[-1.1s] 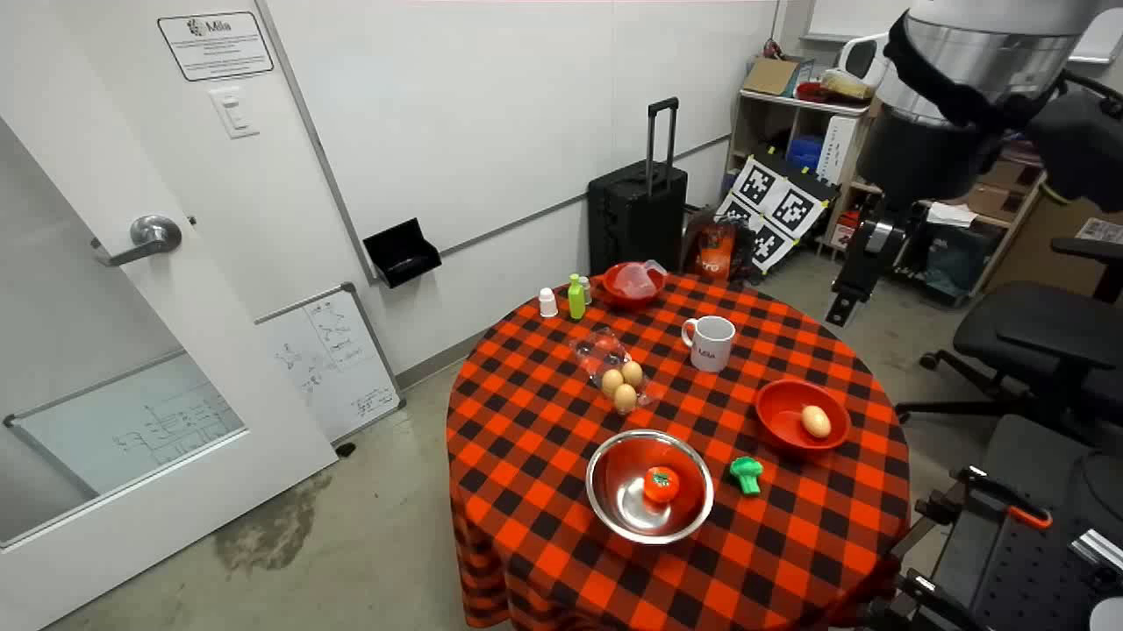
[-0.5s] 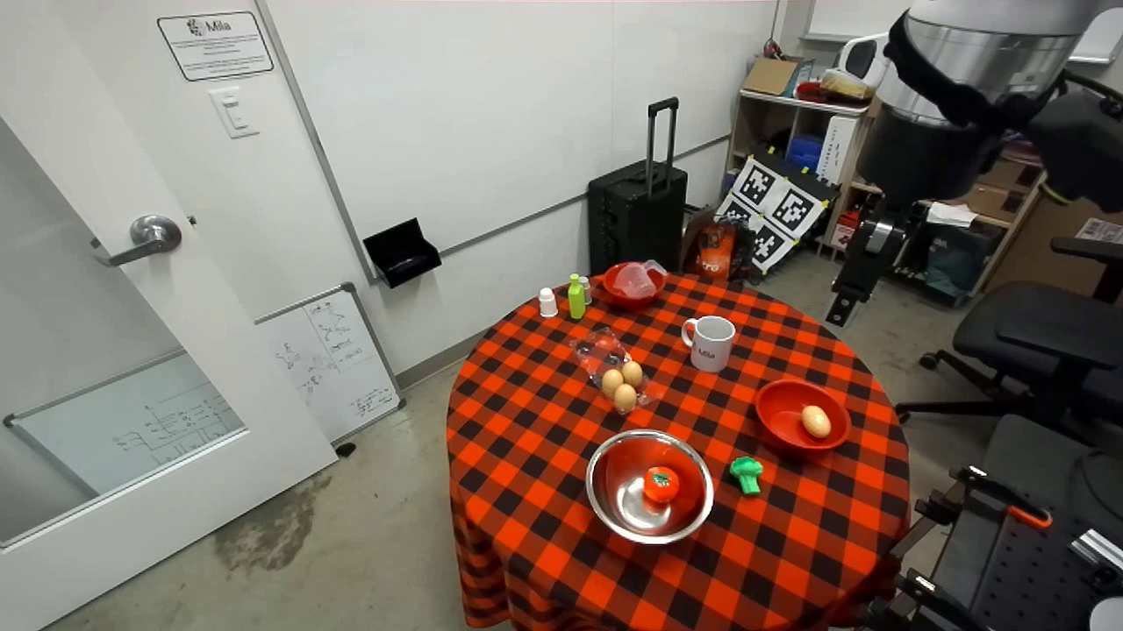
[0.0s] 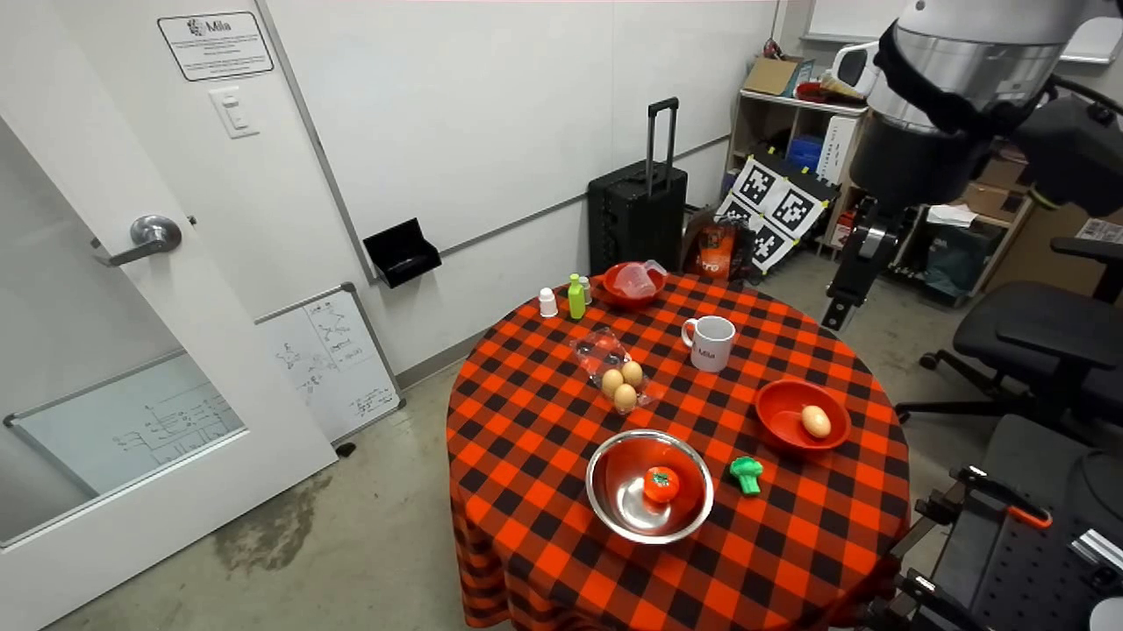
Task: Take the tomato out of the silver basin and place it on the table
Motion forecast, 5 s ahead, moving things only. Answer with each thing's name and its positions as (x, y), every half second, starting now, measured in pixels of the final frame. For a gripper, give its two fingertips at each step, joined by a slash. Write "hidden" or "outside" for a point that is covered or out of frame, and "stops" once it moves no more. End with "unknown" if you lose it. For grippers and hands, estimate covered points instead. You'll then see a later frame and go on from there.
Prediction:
gripper: (852, 274)/(827, 320) (790, 298)/(762, 339) (747, 330)/(727, 369) (715, 375)/(695, 411) (689, 411)/(666, 443) (678, 443)/(655, 476) (670, 452)/(648, 489) (668, 450)/(648, 491) (667, 453)/(648, 496) (669, 458)/(651, 501) (672, 458)/(655, 502)

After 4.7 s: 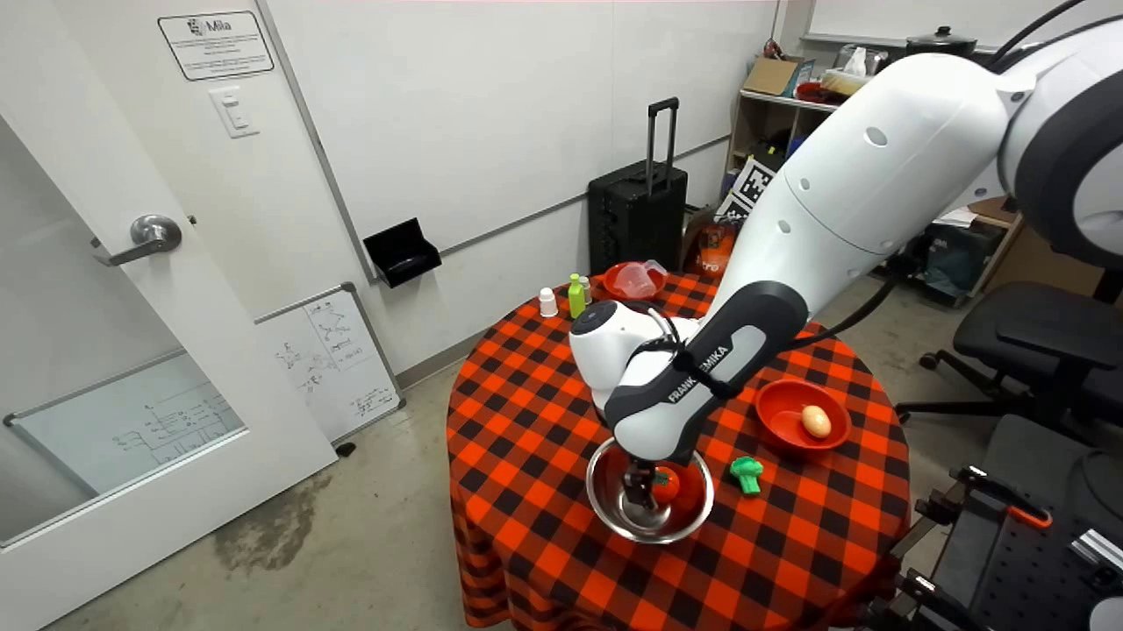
red toy tomato: (660, 484) (660, 484) (660, 484) (663, 486) (654, 461) (646, 436) (670, 383) (694, 369) (696, 378) (695, 390) (694, 398)
gripper: (670, 459)/(652, 502) (673, 458)/(657, 502) (670, 462)/(655, 504) (668, 471)/(658, 499) (664, 466)/(654, 495) (650, 428)/(637, 455) (677, 370)/(660, 393) (707, 356)/(689, 375) (707, 369)/(689, 388) (706, 381)/(689, 400) (707, 390)/(689, 408)

